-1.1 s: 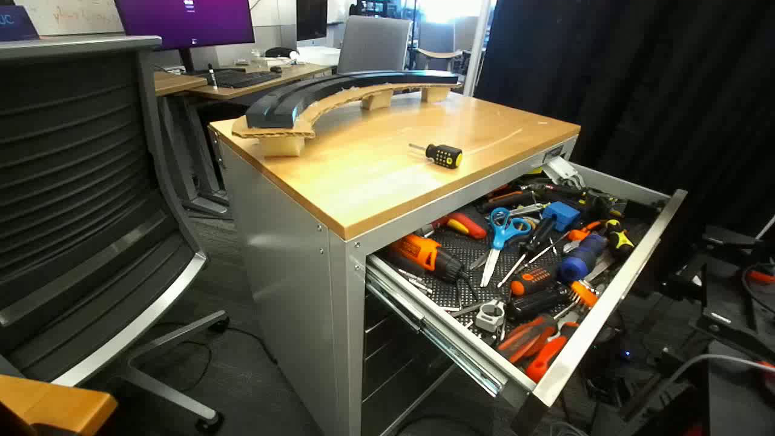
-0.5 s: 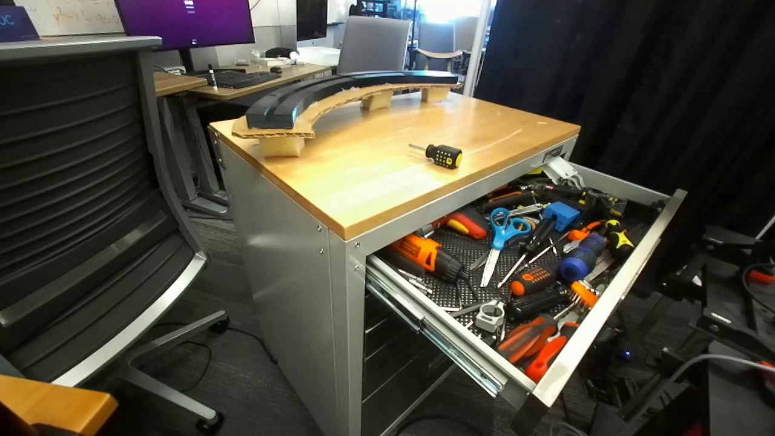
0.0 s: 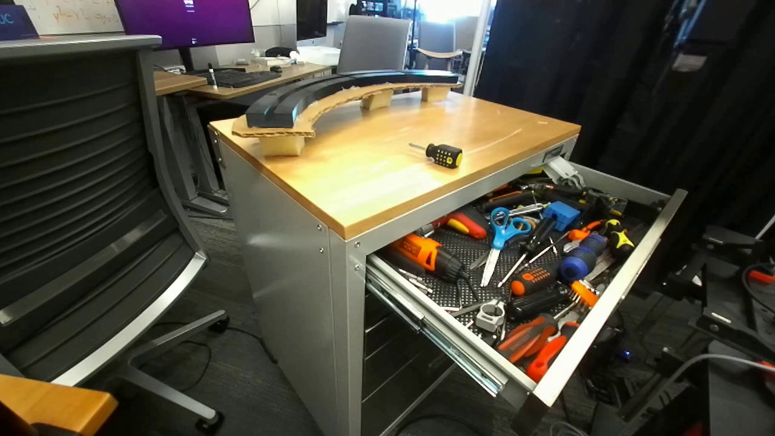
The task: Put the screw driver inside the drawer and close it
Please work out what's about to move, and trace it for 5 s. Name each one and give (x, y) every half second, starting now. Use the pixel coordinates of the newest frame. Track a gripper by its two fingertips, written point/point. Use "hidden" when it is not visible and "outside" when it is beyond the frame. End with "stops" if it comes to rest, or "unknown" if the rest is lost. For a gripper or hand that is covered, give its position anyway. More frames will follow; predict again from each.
stubby black and yellow screwdriver: (440, 155) (440, 155) (440, 155) (440, 155) (440, 155) (439, 155) (439, 153) (452, 159) (478, 184) (473, 220) (467, 256)
gripper: (656, 75)/(664, 97) (535, 106)/(529, 128) (500, 118)/(488, 141) (481, 112)/(463, 135) (475, 116)/(457, 139) (464, 127)/(447, 149) (447, 144)/(440, 153) (455, 147)/(448, 156) (501, 178)/(499, 189) (524, 202)/(535, 220) (595, 228)/(630, 255)

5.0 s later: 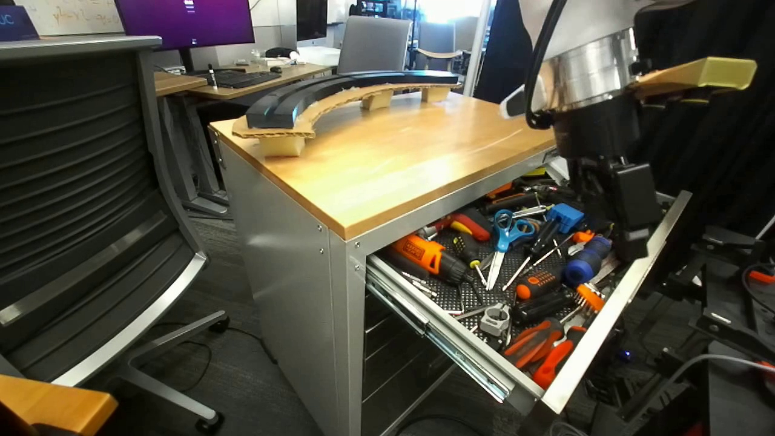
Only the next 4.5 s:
metal tool drawer: (536, 269) (533, 267) (524, 263) (503, 253) (470, 239) (456, 233) (449, 230) stops
gripper: (595, 228)/(630, 255) (656, 275)/(679, 299) (650, 292)/(651, 296) (598, 268)/(598, 270) (540, 249)/(540, 251) (500, 239)/(500, 241) (474, 229)/(475, 231) (466, 219)/(466, 236) (505, 146)/(497, 187) (565, 66)/(555, 101)

